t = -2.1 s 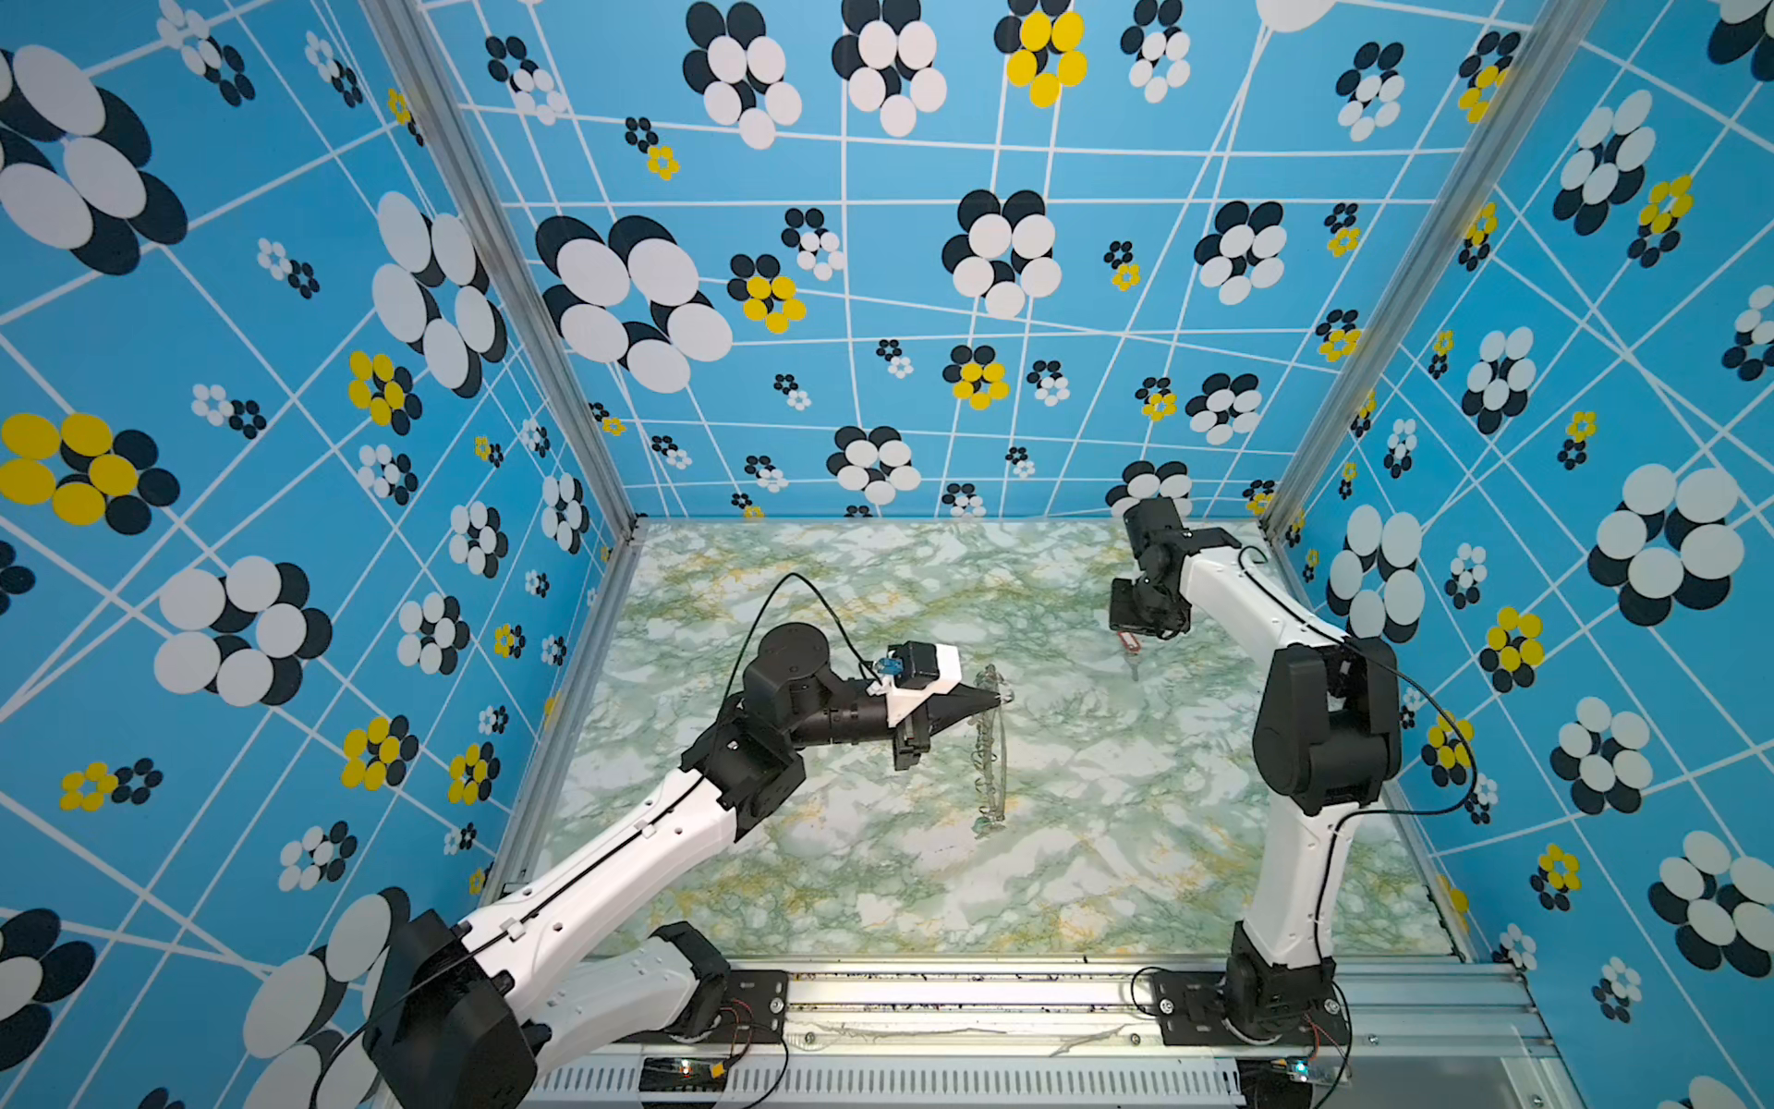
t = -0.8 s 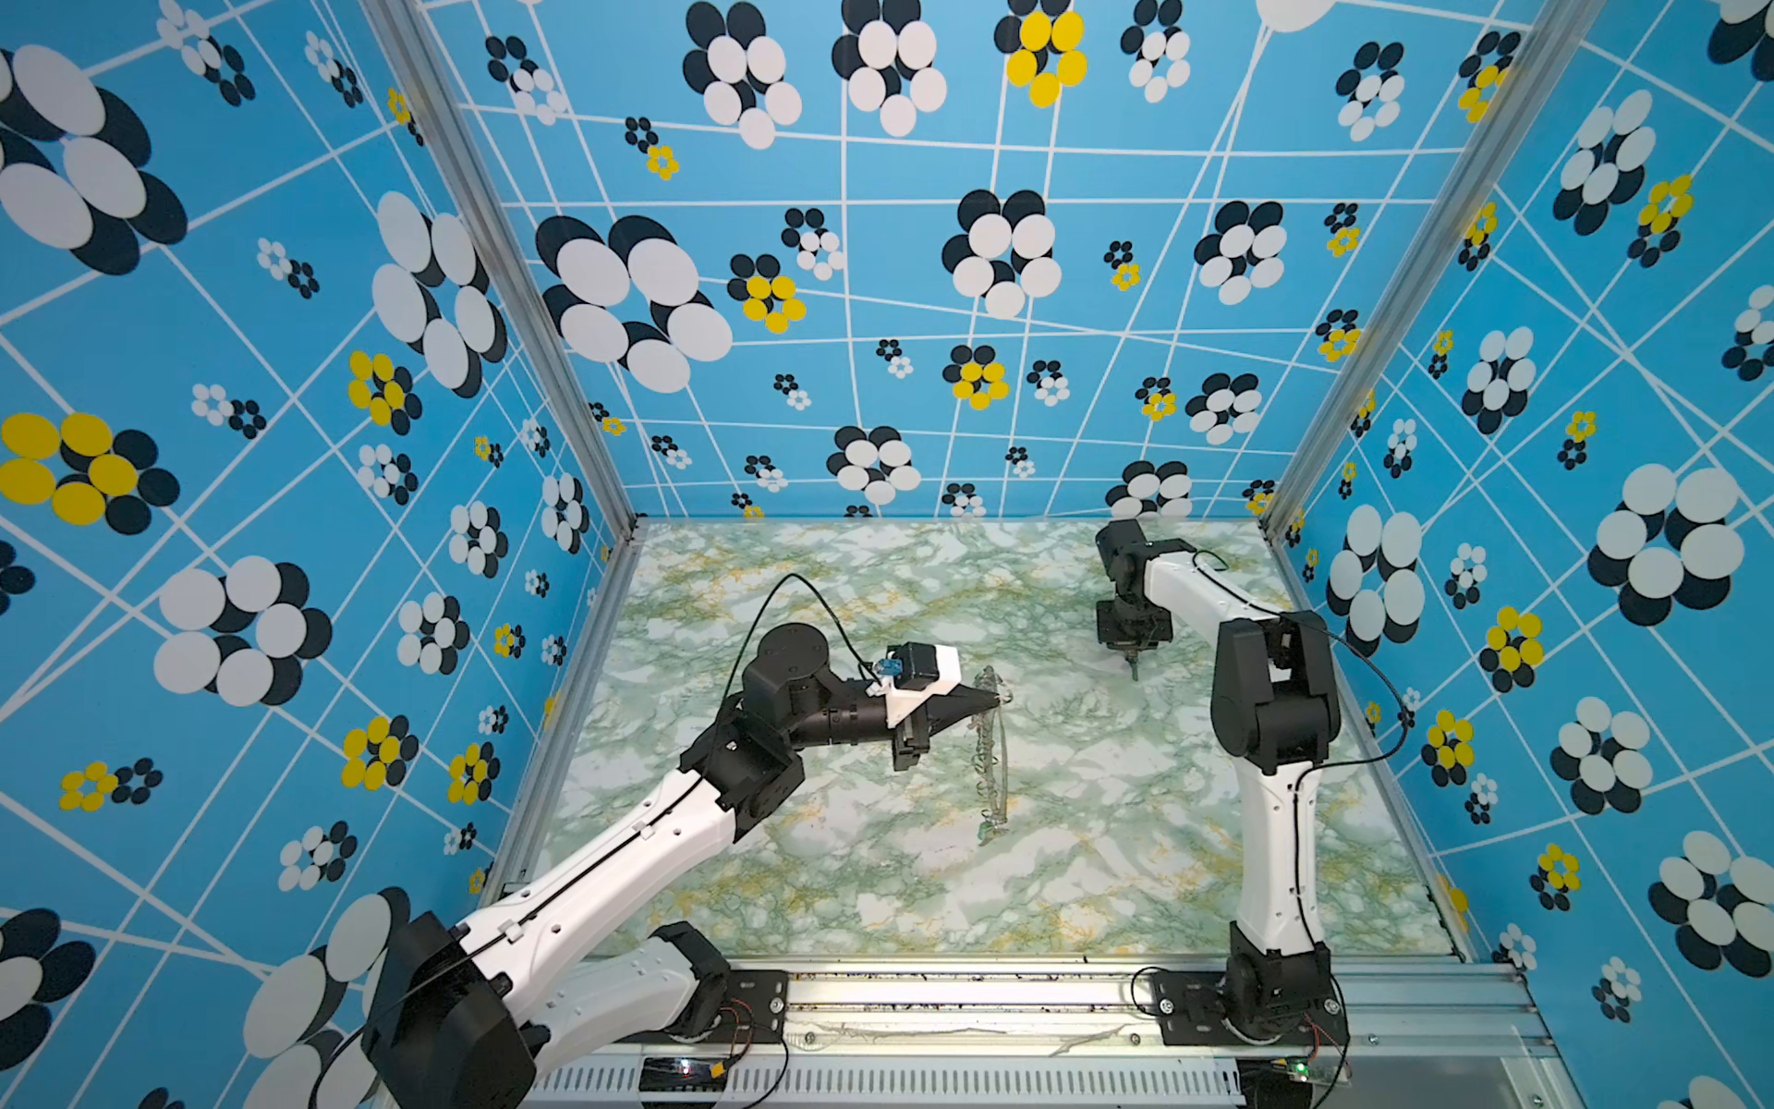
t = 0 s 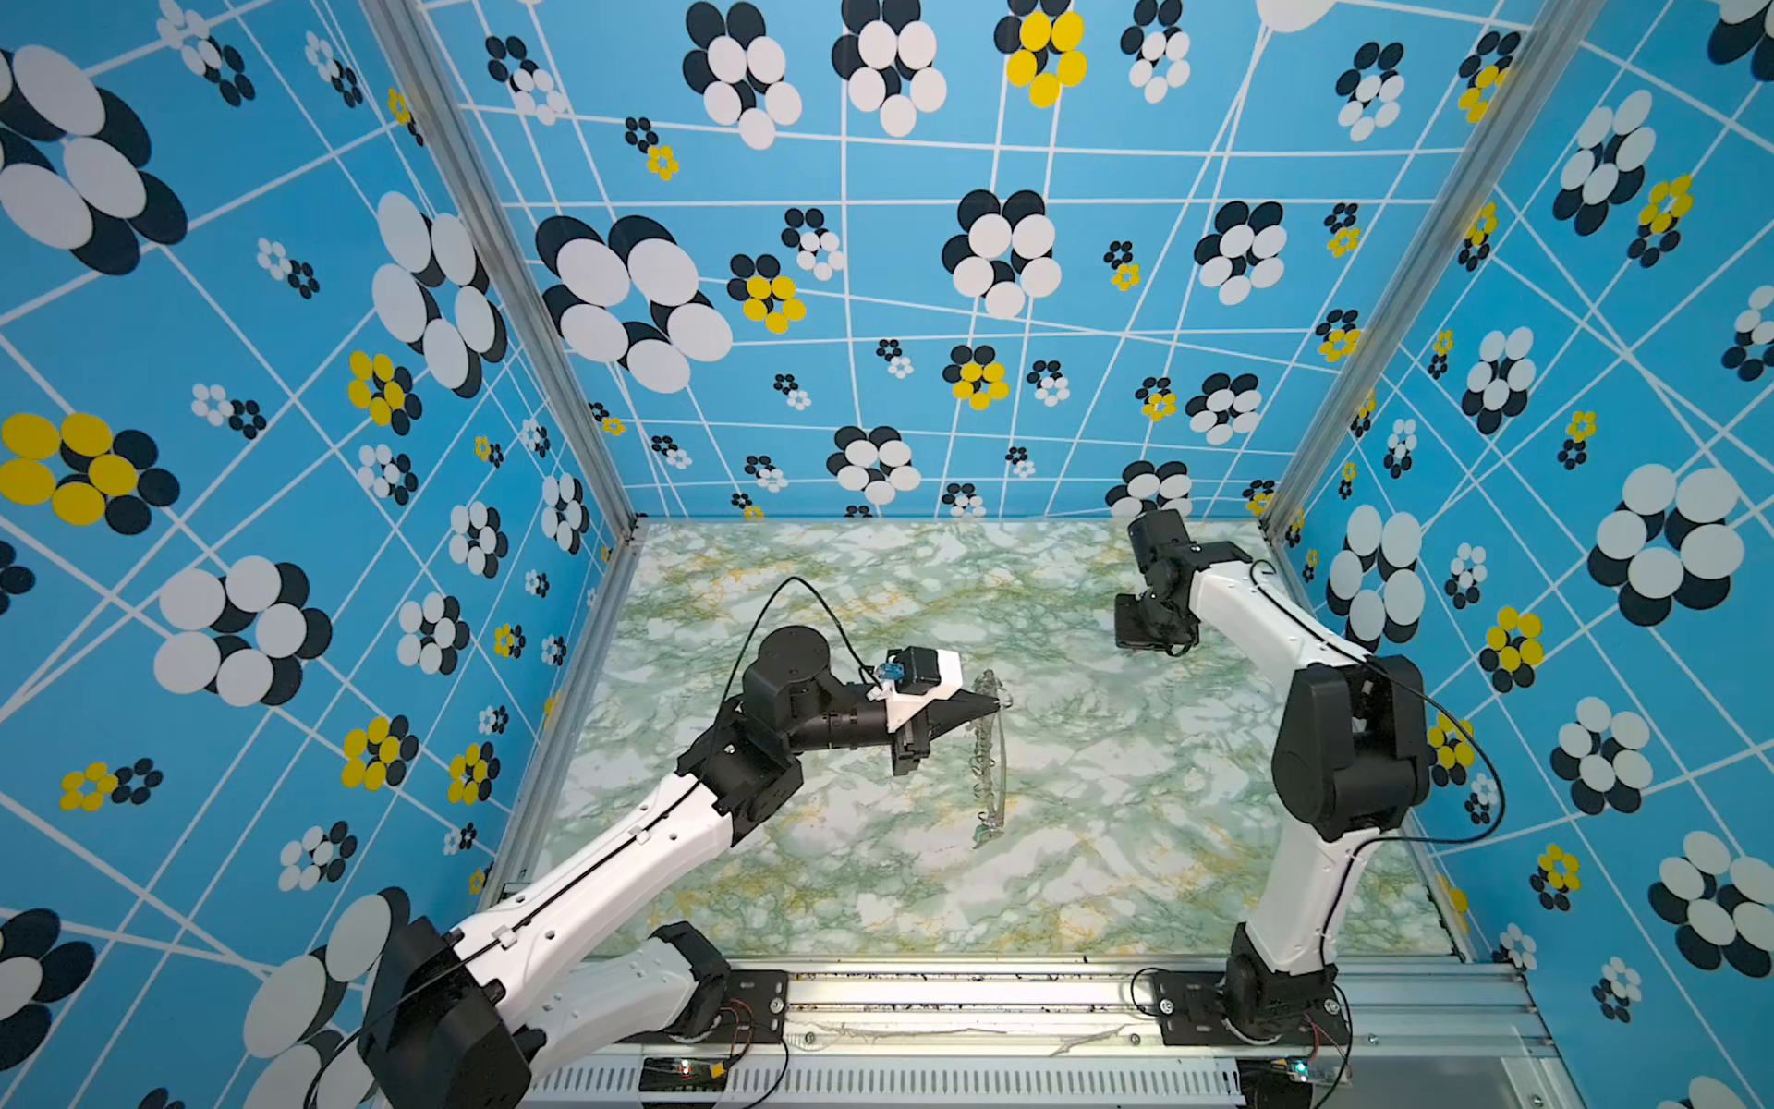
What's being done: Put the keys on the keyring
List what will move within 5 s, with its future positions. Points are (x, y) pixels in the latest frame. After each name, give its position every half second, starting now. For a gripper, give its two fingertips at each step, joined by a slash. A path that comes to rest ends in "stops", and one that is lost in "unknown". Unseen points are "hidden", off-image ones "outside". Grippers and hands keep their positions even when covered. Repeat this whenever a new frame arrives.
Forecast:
large metal keyring with small rings: (987, 757) (1003, 790) (992, 771) (990, 786) (991, 781) (987, 779) (989, 779) (1007, 768) (1045, 743) (1075, 815) (1051, 823)
key with red head: hidden (1078, 737) (1062, 796) (1062, 798) (1061, 800) (1059, 804) (1059, 802) (1071, 778) (1098, 729) (1128, 729) (1128, 807)
robot's left gripper: (998, 705)/(998, 706) (1005, 732)/(1005, 733) (998, 733)/(998, 734) (995, 731)/(995, 733) (994, 734)/(995, 735) (994, 736)/(994, 737) (993, 737)/(994, 739) (1015, 742)/(1015, 744) (1047, 691)/(1048, 692) (1060, 737)/(1061, 739) (1079, 800)/(1079, 802)
robot's right gripper: (1139, 640)/(1140, 640) (1088, 723)/(1088, 723) (1078, 810)/(1079, 810) (1076, 808)/(1088, 808) (1074, 808)/(1087, 808) (1078, 817)/(1088, 817) (1077, 810)/(1078, 810) (1081, 769)/(1081, 769) (1105, 716)/(1105, 716) (1140, 712)/(1141, 711) (1142, 795)/(1142, 794)

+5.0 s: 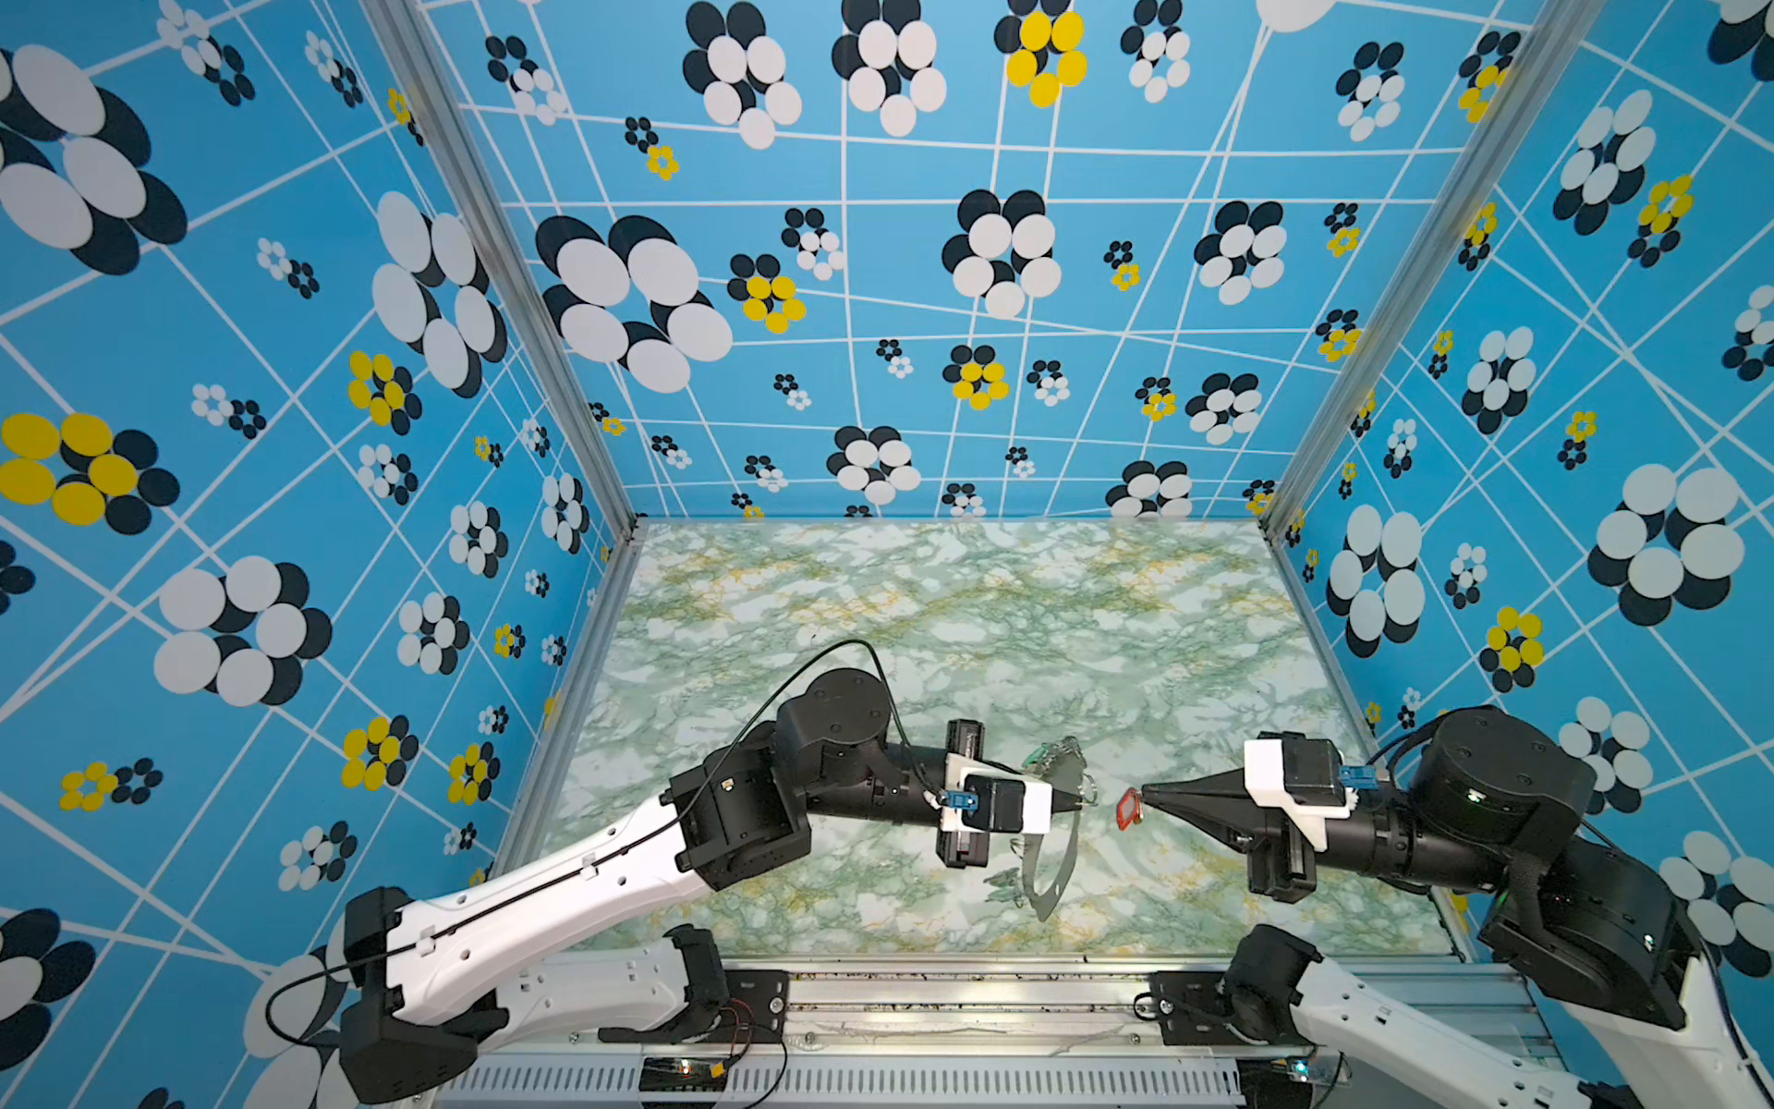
large metal keyring with small rings: (1051, 823) (1047, 825) (1063, 848) (1067, 848) (1067, 846) (1071, 847) (1075, 850) (1073, 854) (1072, 840) (1053, 828) (1054, 838)
key with red head: (1128, 807) (1112, 813) (1111, 822) (1113, 827) (1116, 834) (1114, 837) (1111, 837) (1109, 835) (1102, 822) (1089, 804) (1084, 803)
robot's right gripper: (1142, 795)/(1142, 794) (1130, 800)/(1130, 799) (1129, 809)/(1129, 808) (1128, 821)/(1128, 821) (1130, 826)/(1130, 825) (1130, 825)/(1130, 824) (1125, 824)/(1125, 823) (1122, 819)/(1122, 818) (1113, 808)/(1112, 807) (1098, 790)/(1098, 790) (1092, 787)/(1092, 786)

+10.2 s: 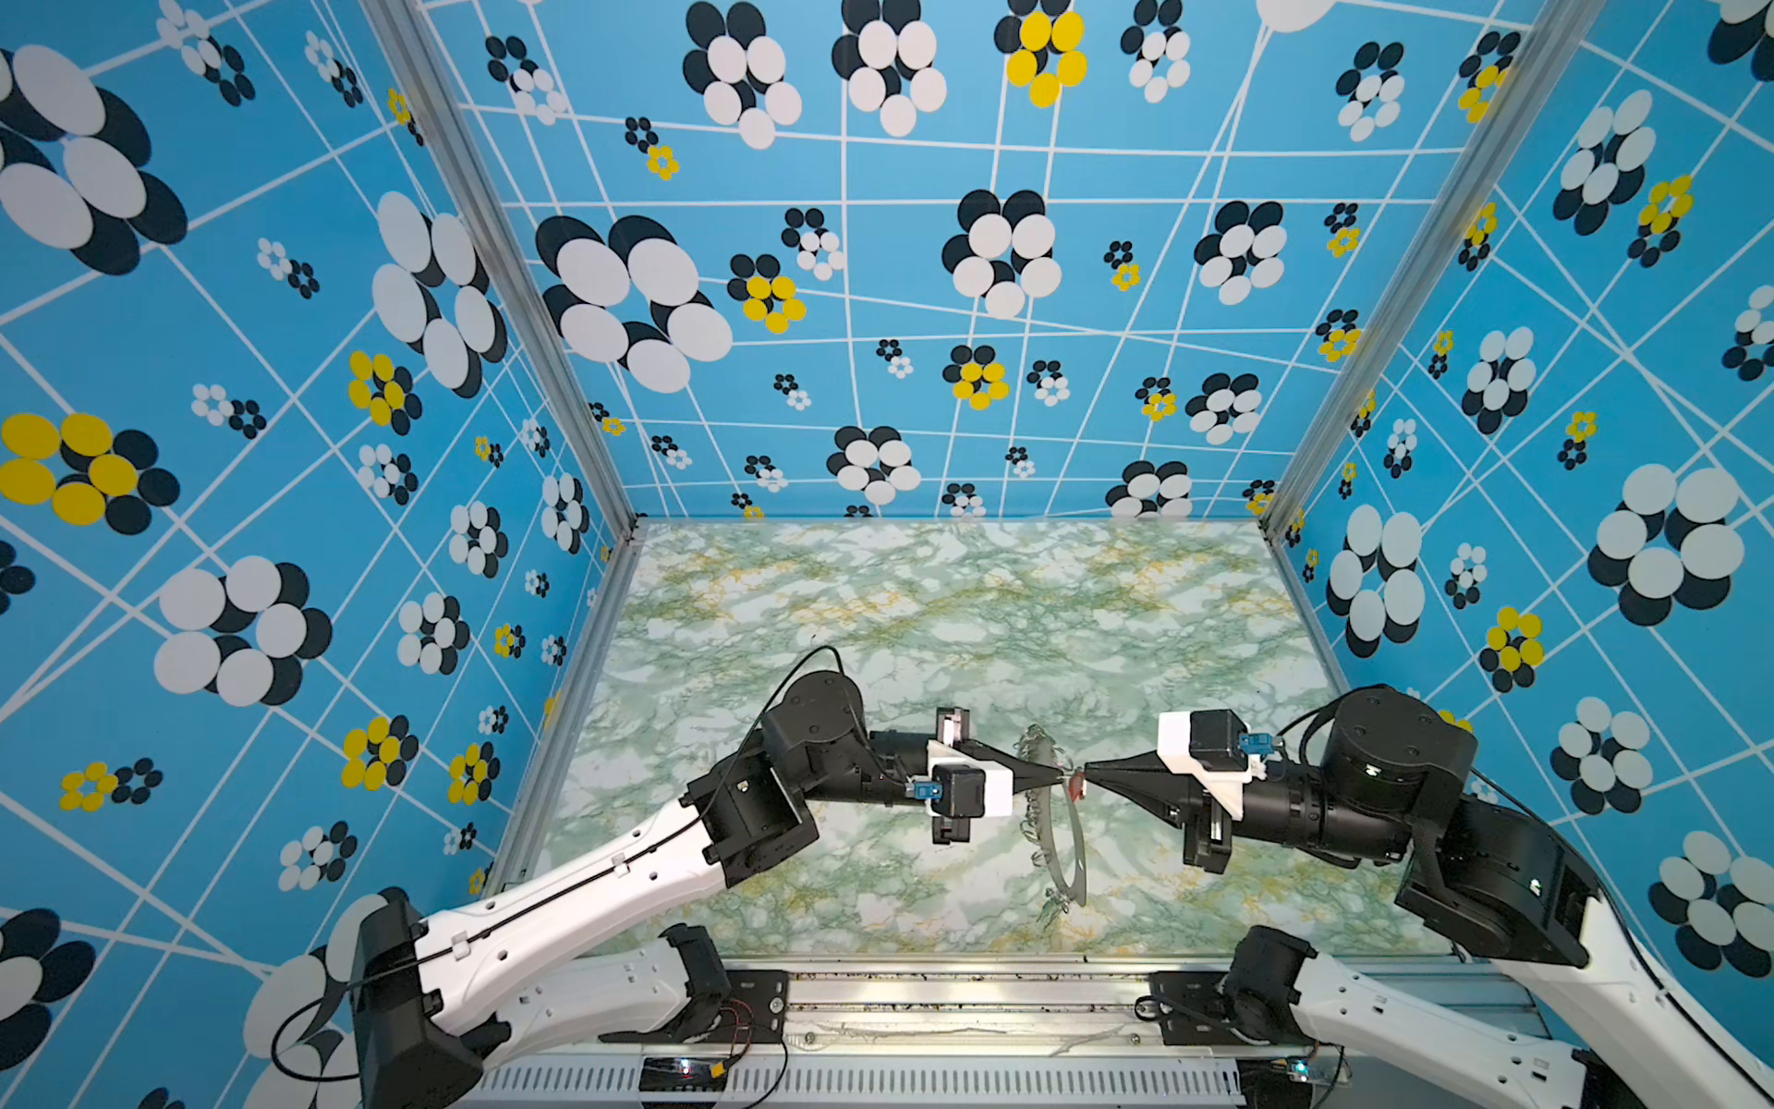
large metal keyring with small rings: (1053, 818) (1046, 818) (1042, 827) (1038, 838) (1042, 848) (1051, 859) (1039, 831) stops

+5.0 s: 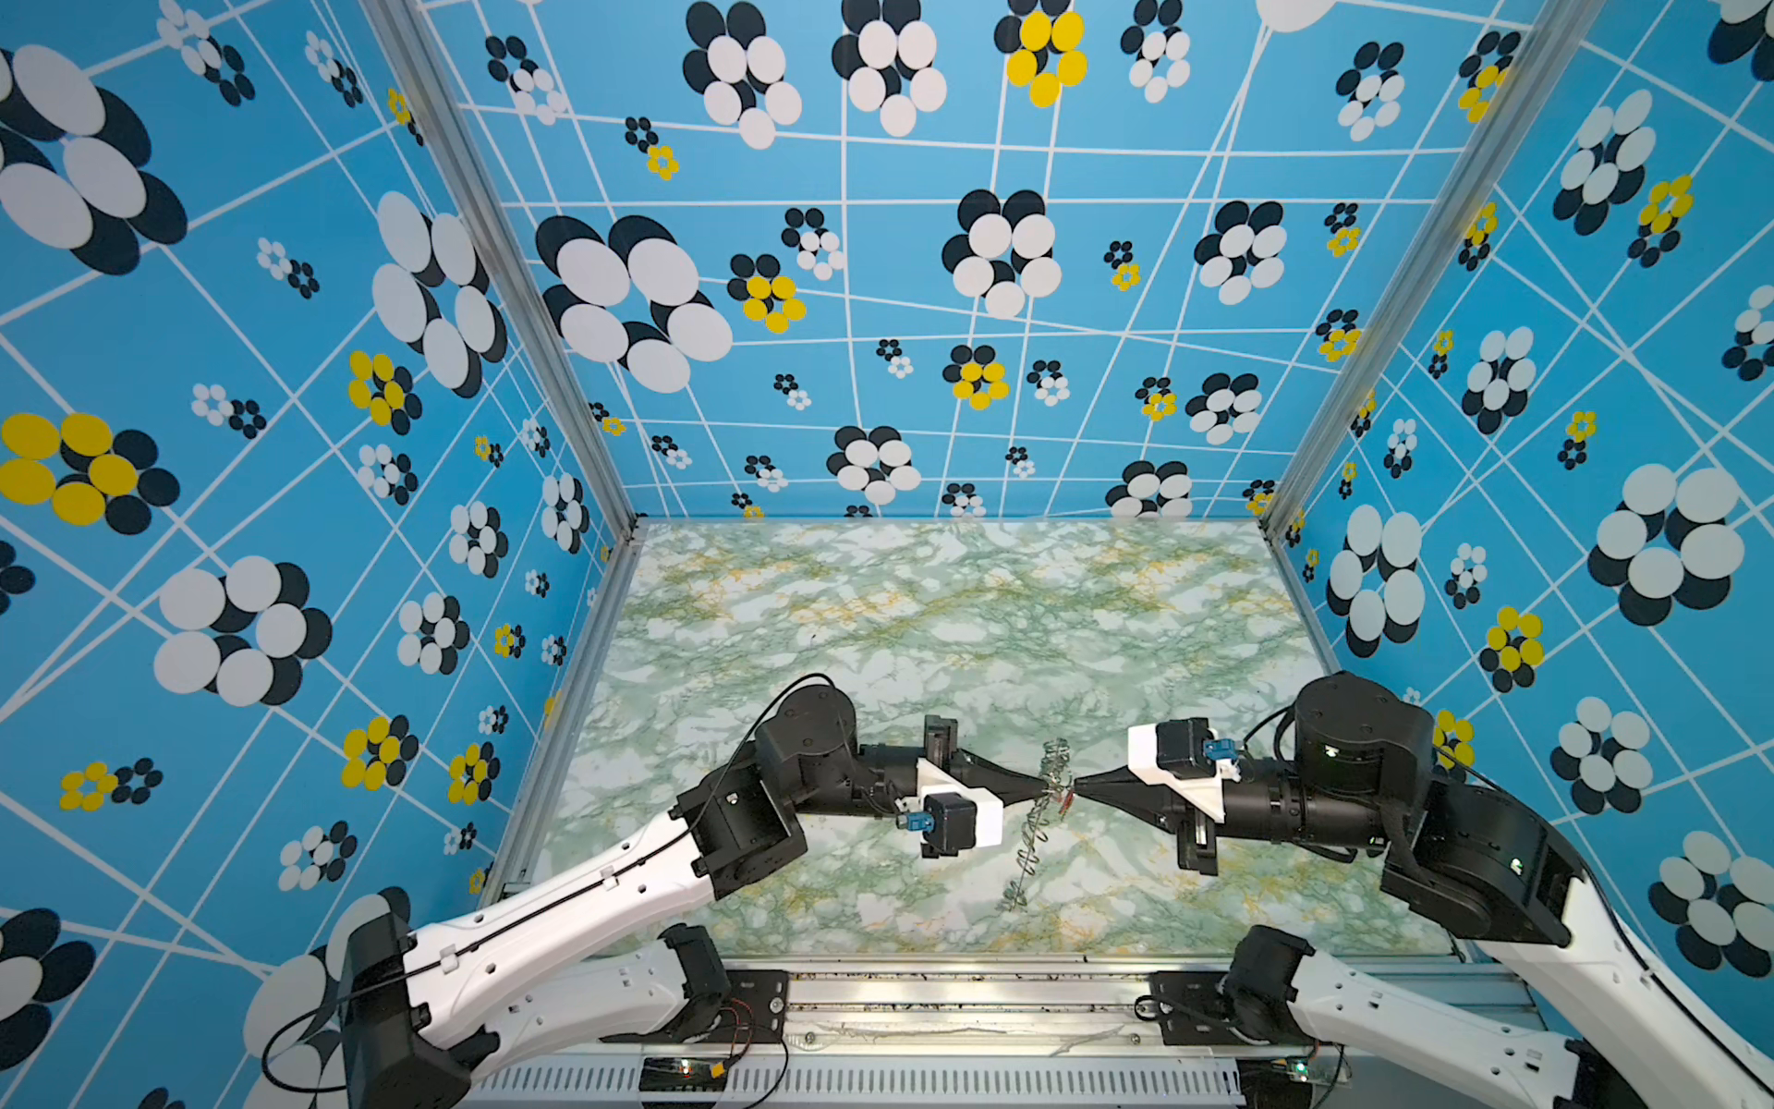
robot's left gripper: (1062, 782)/(1062, 784) (1063, 783)/(1063, 786) (1066, 802)/(1065, 804) (1058, 804)/(1058, 806) (1056, 798)/(1055, 799) (1055, 799)/(1054, 800) (1054, 800)/(1054, 801) (1054, 800)/(1054, 802) (1055, 802)/(1054, 804) (1059, 823)/(1058, 825) (1044, 794)/(1044, 796)

